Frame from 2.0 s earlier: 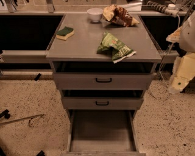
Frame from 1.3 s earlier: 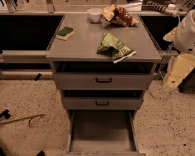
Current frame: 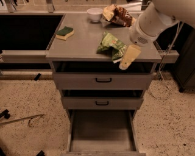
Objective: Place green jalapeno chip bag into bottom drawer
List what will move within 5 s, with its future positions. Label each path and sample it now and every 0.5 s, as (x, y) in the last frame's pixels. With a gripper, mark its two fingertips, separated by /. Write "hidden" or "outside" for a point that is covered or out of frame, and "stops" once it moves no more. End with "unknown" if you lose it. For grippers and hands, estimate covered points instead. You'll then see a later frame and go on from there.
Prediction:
green jalapeno chip bag: (115, 48) (115, 48) (115, 48) (115, 48) (115, 48) (117, 48) (122, 47) (124, 45) (126, 44) (128, 50) (127, 65)
robot gripper: (122, 68)/(130, 29) (108, 60)/(117, 26) (98, 57)/(108, 24) (97, 55)/(105, 24) (100, 55)/(106, 26) (105, 55)/(112, 28) (113, 55)/(124, 30) (113, 52)/(121, 35) (116, 48)/(119, 41) (119, 47)/(121, 42) (118, 60)/(121, 55)

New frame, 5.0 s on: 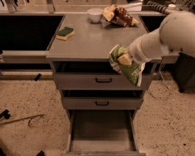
green jalapeno chip bag: (127, 65) (126, 72) (125, 79) (120, 98) (115, 113) (112, 120) (111, 121) (111, 121) (111, 122) (112, 123) (112, 124)
robot gripper: (118, 60)/(121, 55) (117, 67)/(120, 62) (116, 74)/(119, 69) (113, 92)/(116, 87) (110, 107)/(113, 102) (108, 114)/(112, 109) (107, 115)/(112, 111) (108, 117)/(113, 113) (110, 118)/(114, 115) (110, 119)/(115, 116) (110, 120)/(115, 117)

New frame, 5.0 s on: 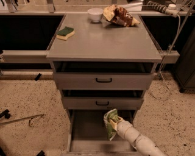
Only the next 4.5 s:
green jalapeno chip bag: (112, 124) (112, 128) (112, 132) (110, 133) (104, 135) (104, 135) (104, 135) (102, 134) (97, 138) (98, 138)
robot gripper: (110, 120)/(115, 117) (111, 125)/(115, 122) (111, 129)/(115, 126) (108, 129)/(113, 127) (102, 131)/(106, 128) (103, 131)/(107, 128) (103, 131)/(107, 128) (101, 132)/(107, 126) (97, 136)/(114, 124) (97, 136)/(115, 124)

